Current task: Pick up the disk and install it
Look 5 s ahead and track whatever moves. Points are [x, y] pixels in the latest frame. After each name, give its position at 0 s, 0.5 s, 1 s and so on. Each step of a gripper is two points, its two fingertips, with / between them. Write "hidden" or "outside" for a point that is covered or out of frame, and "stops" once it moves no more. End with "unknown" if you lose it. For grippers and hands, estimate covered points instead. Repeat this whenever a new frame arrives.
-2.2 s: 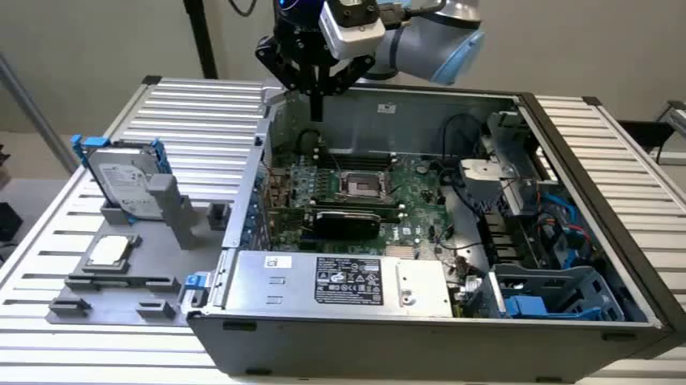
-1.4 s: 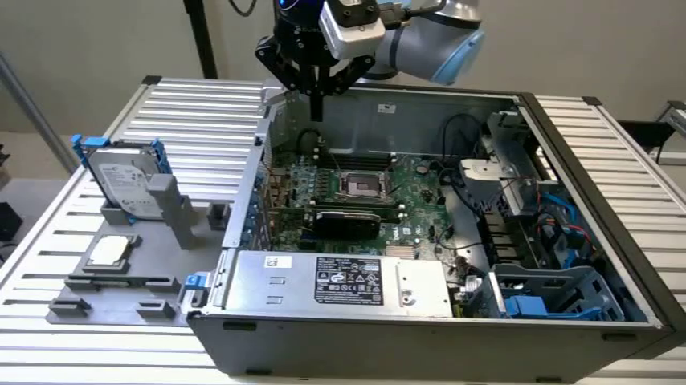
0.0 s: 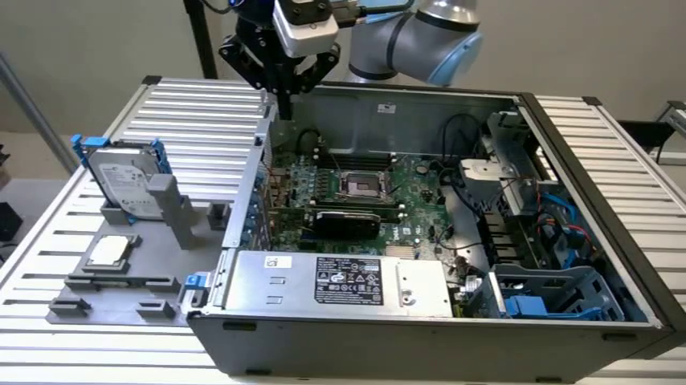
gripper: [290, 116]/[289, 116] [271, 115]/[271, 115] [252, 114]/[252, 114] [234, 114]/[233, 114] [215, 113]/[215, 113] [197, 111]/[196, 111] [179, 111]/[178, 111] [161, 110]/[161, 110] [144, 110]/[144, 110] [128, 110]/[127, 110] [111, 111]/[110, 111]

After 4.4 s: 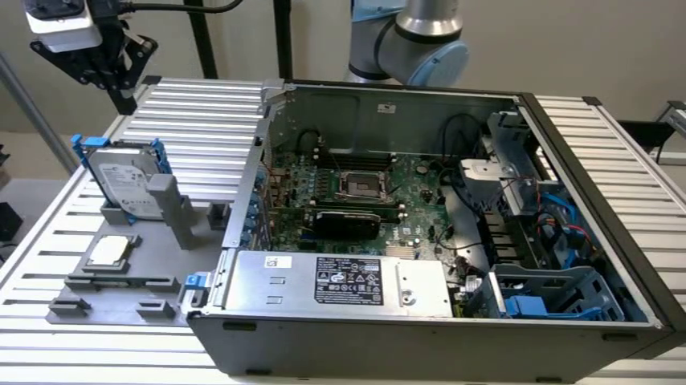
gripper: [131, 110]/[131, 110] [114, 111]/[114, 111] [97, 111]/[96, 111] [85, 111]/[84, 111] stops

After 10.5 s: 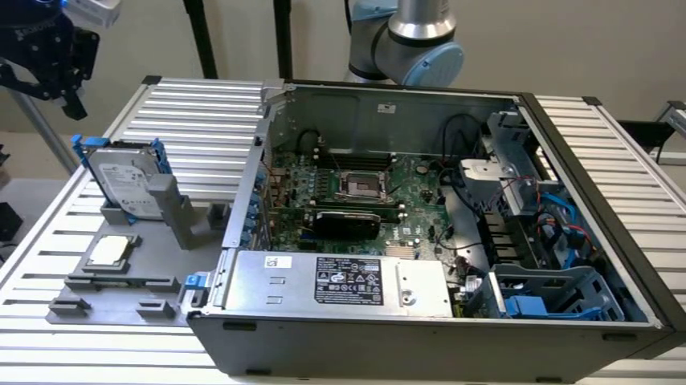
gripper: [77, 115]/[77, 115] [77, 115]/[77, 115] [78, 115]/[78, 116] [80, 116]/[79, 116] [81, 117]/[81, 117] [84, 118]/[84, 119] [85, 119]/[85, 120] [85, 119]/[85, 120] [87, 118]/[84, 121] [90, 114]/[79, 125] [94, 109]/[75, 129]

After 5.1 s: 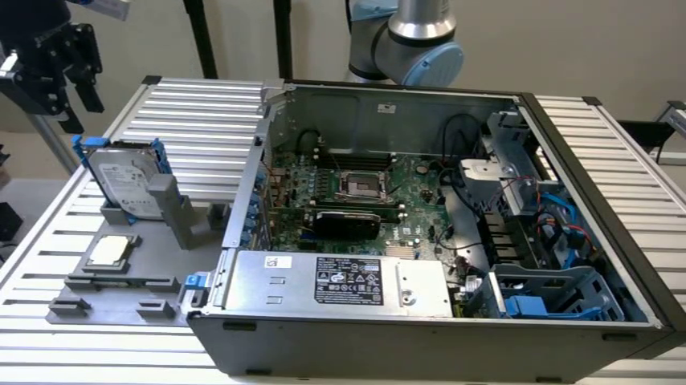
gripper: [94, 110]/[75, 130] [98, 115]/[80, 134] [102, 118]/[85, 138] [105, 123]/[88, 143] [107, 127]/[90, 146] [106, 130]/[89, 149] [108, 136]/[91, 156] [110, 141]/[94, 161] [110, 146]/[94, 166] [112, 151]/[97, 171] [114, 154]/[99, 175]

